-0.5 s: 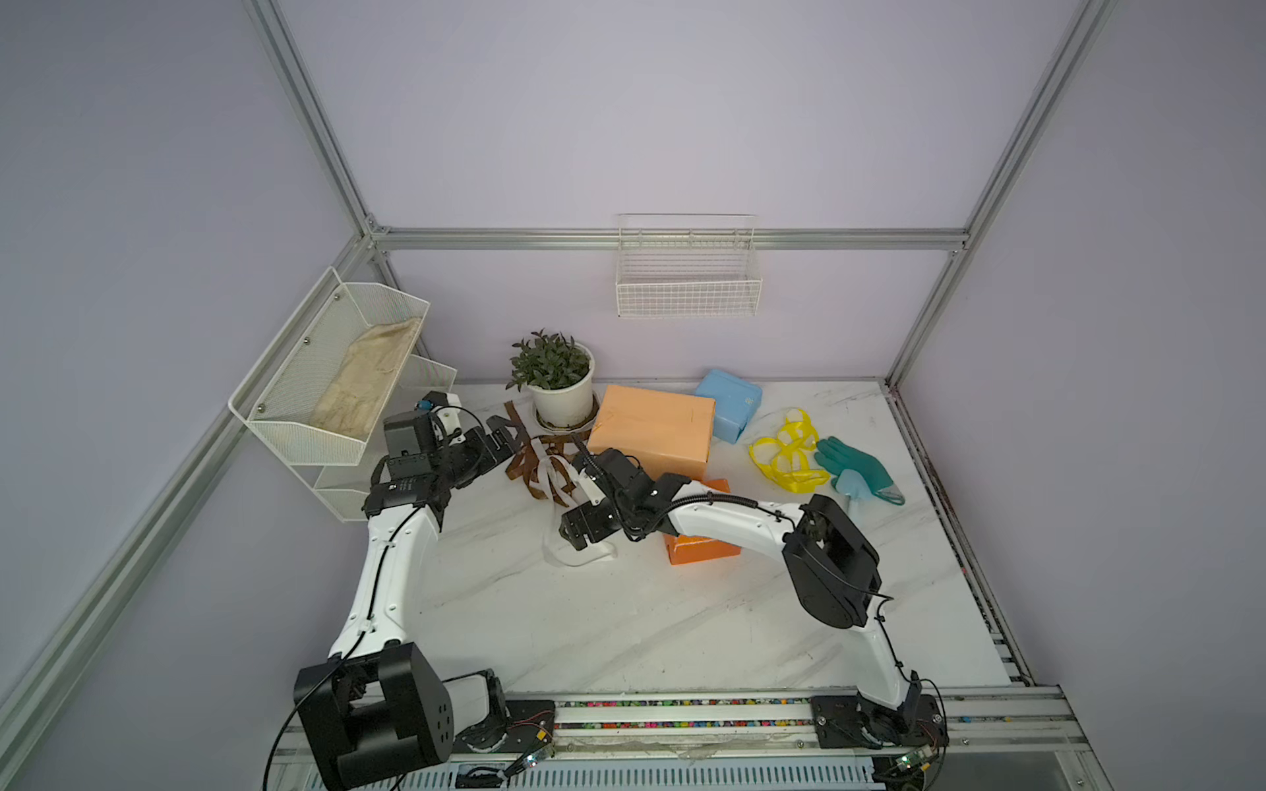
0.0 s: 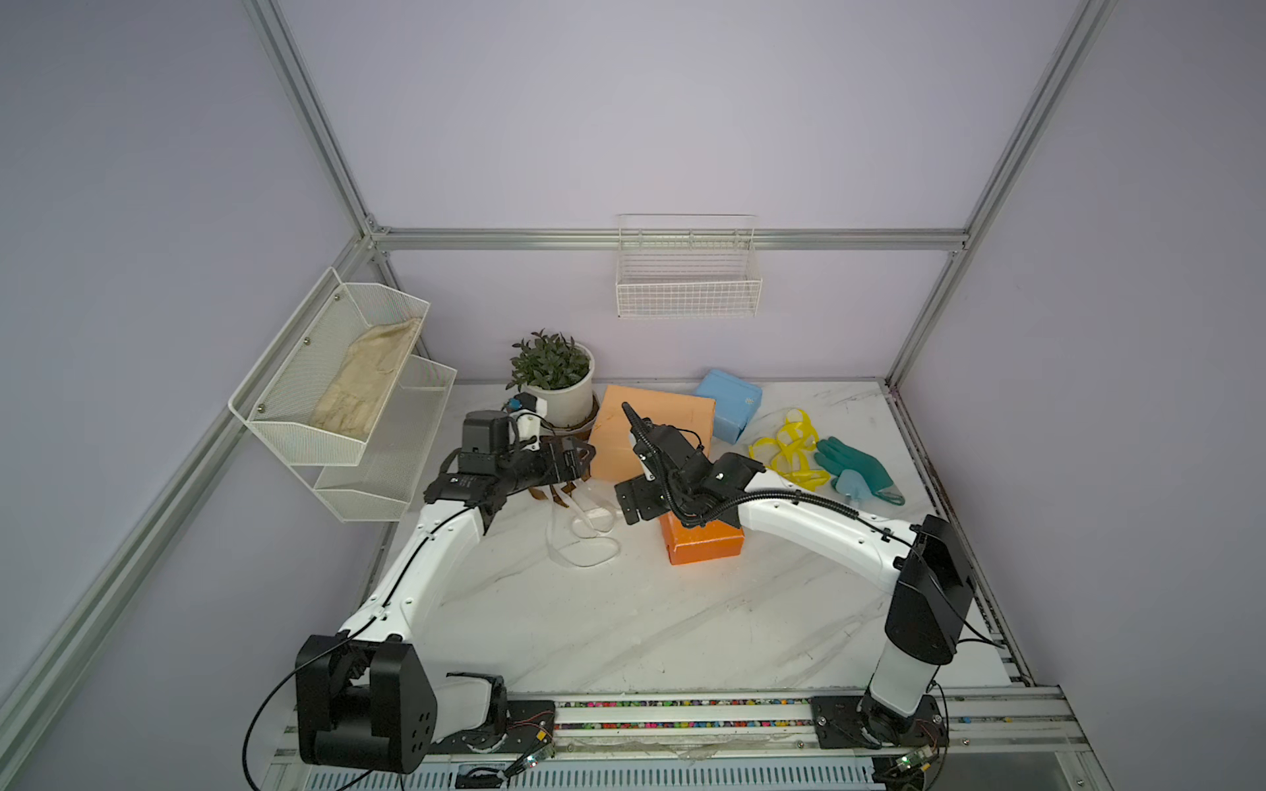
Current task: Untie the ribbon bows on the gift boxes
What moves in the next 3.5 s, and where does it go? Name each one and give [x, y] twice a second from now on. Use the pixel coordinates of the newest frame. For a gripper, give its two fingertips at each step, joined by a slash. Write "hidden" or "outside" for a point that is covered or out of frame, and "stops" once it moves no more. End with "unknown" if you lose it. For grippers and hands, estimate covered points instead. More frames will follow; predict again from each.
white ribbon: [583, 522] [587, 526] [591, 531] [592, 531] [587, 514] [579, 507] [570, 502] [564, 498]
robot's left gripper: [560, 458]/[596, 452] [602, 512]/[638, 527] [607, 505]/[637, 520] [623, 513]/[625, 514] [571, 467]/[573, 467] [532, 470]/[566, 466] [502, 483]/[553, 478] [470, 503]/[520, 498]
robot's right gripper: [619, 499]/[665, 479] [681, 509]/[731, 497] [693, 503]/[743, 494] [690, 501]/[740, 492] [685, 499]/[734, 491] [688, 499]/[737, 492] [772, 460]/[822, 465] [795, 475]/[842, 480]

